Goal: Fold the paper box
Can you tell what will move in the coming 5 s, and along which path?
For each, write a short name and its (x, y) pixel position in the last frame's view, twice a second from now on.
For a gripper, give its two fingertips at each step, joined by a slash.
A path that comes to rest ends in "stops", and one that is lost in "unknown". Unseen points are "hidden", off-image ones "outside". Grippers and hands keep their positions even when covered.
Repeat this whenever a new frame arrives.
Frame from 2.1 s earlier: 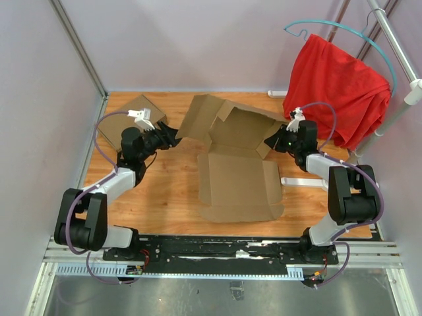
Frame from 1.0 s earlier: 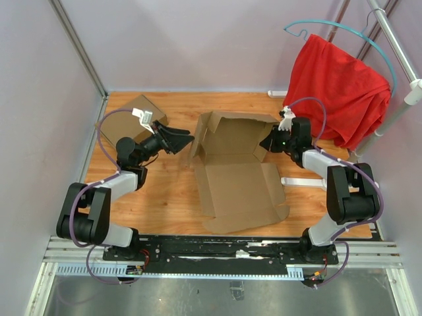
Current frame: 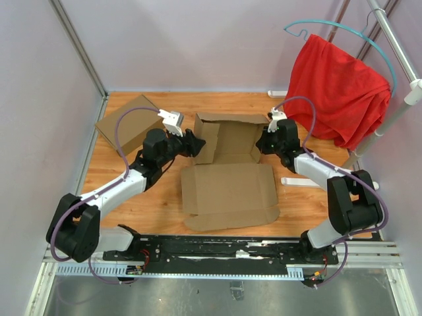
unfolded brown cardboard box: (230, 172) (227, 174) (225, 177) (219, 180) (216, 184) (218, 184) (219, 178) (216, 171) (215, 173) stops
robot's left gripper: (195, 138)/(205, 141) (183, 141)/(194, 142) (186, 144)/(197, 146) (182, 145)/(192, 145) (182, 147)/(183, 146) (178, 149)/(185, 149) (173, 150)/(183, 149) (163, 151)/(174, 149) (171, 120)/(182, 118) (186, 124)/(195, 124) (188, 124)/(196, 124)
robot's right gripper: (257, 143)/(257, 143) (261, 149)/(261, 149) (259, 151)/(259, 151) (251, 152)/(251, 152) (251, 156)/(251, 156) (252, 156)/(252, 156) (249, 147)/(249, 147) (249, 139)/(249, 139) (243, 144)/(243, 144) (242, 150)/(248, 150) (246, 150)/(257, 148)

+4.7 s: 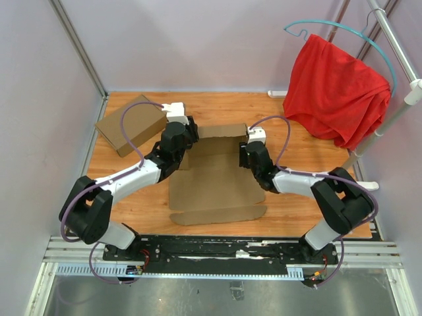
robot's left gripper: (187, 125)/(196, 125) (188, 125)/(196, 124) (178, 121)/(192, 119) (150, 163)/(168, 159) (155, 166)/(172, 162) (167, 161)/(183, 163) (174, 156)/(185, 157) (181, 143)/(190, 143) (186, 146)/(186, 146) (182, 152)/(185, 151) (180, 153)/(186, 153)
robot's right gripper: (242, 153)/(252, 152) (248, 138)/(262, 135) (229, 117)/(233, 115) (222, 123)/(225, 121) (218, 121)/(221, 120) (216, 125)/(218, 124) (214, 128)/(216, 126) (213, 131)/(215, 130) stops

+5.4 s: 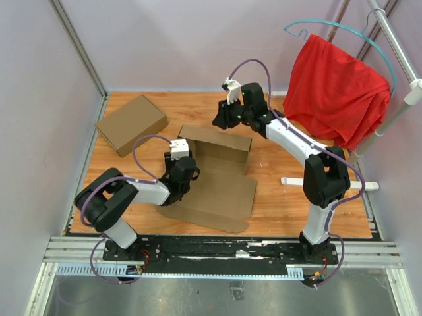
unfolded brown cardboard box: (210, 180) (210, 180) (210, 179) (209, 177) (196, 152) (194, 187) (189, 192) stops
robot's left gripper: (172, 158)/(184, 157) (161, 154)/(174, 151) (160, 152)/(174, 149) (153, 153)/(167, 149) (153, 154)/(167, 151) (152, 156)/(166, 152) (157, 157)/(170, 154) (155, 158)/(168, 156) (176, 159)/(179, 159) (190, 184)/(196, 184) (184, 179)/(193, 179)
robot's right gripper: (213, 123)/(218, 120) (224, 118)/(230, 113) (215, 151)/(221, 141) (220, 137)/(222, 133) (236, 113)/(237, 113) (240, 181)/(245, 180) (234, 147)/(250, 143) (213, 148)/(220, 135) (210, 126)/(212, 124) (219, 143)/(224, 140) (235, 130)/(244, 126)

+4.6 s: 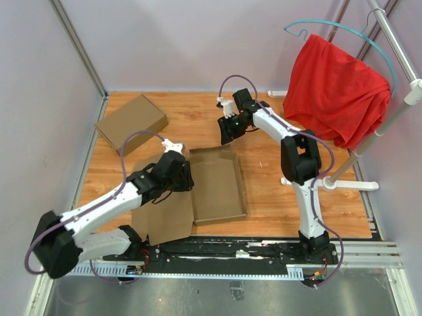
unfolded brown cardboard box: (189, 192) (187, 190) (182, 186) (195, 189) (197, 190) (203, 185) (213, 174) (219, 161) (221, 159) stops
robot's left gripper: (185, 183)/(193, 183) (183, 178)/(192, 179) (194, 172)/(194, 172) (191, 152)/(192, 152) (209, 198)/(210, 199) (224, 220)/(226, 221) (218, 213)/(221, 214) (185, 181)/(188, 181) (192, 176)/(196, 177) (203, 181)/(207, 182) (206, 181)/(209, 182)
robot's right gripper: (222, 143)/(228, 140) (238, 134)/(248, 130) (243, 140)/(252, 137) (244, 143)/(257, 139) (243, 158)/(255, 155) (250, 166)/(250, 166) (262, 175)/(262, 175) (244, 187)/(260, 187) (256, 164)/(270, 162) (264, 162)/(273, 161) (270, 162)/(271, 161)

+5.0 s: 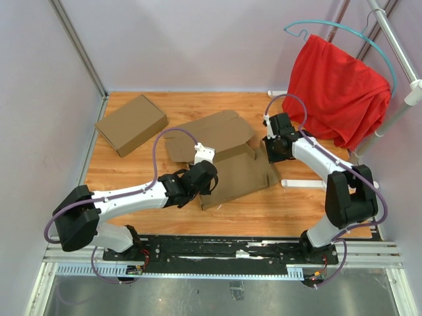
robot's left gripper: (206, 181)/(209, 182) (208, 187)/(211, 188) (199, 189)/(202, 189) (188, 189)/(190, 190) (196, 188)/(198, 188) (199, 187)/(201, 187) (200, 187)/(202, 187) (202, 185)/(204, 186) stops
robot's right gripper: (270, 161)/(271, 161) (255, 160)/(257, 159) (265, 149)/(271, 149) (266, 172)/(270, 172) (253, 175)/(257, 175) (250, 173)/(262, 171) (266, 173)/(269, 173) (263, 165)/(264, 164) (244, 166)/(247, 166) (240, 166)/(255, 163) (241, 165)/(255, 162)

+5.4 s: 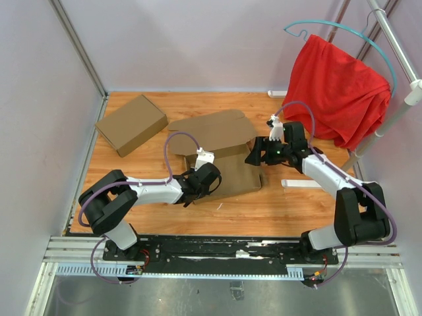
unfolded brown cardboard box: (216, 155) (216, 155) (216, 155) (216, 156) (216, 162) (218, 163) (217, 163) (220, 162) (221, 161) (225, 163) (226, 168)
robot's left gripper: (203, 185)/(205, 185) (203, 185)/(204, 185) (203, 185)/(204, 185) (203, 185)/(204, 185) (199, 190)/(201, 190) (200, 190)/(201, 190) (201, 189)/(202, 189) (197, 182)/(198, 182) (187, 186)/(190, 186) (184, 189)/(186, 189) (183, 190)/(185, 190)
robot's right gripper: (246, 161)/(259, 159) (247, 161)/(257, 162) (250, 159)/(256, 160) (250, 161)/(255, 162) (244, 164)/(249, 164) (249, 180)/(252, 179) (254, 175)/(254, 175) (257, 173)/(259, 172) (256, 172)/(265, 169) (257, 178)/(266, 175) (256, 184)/(260, 183)

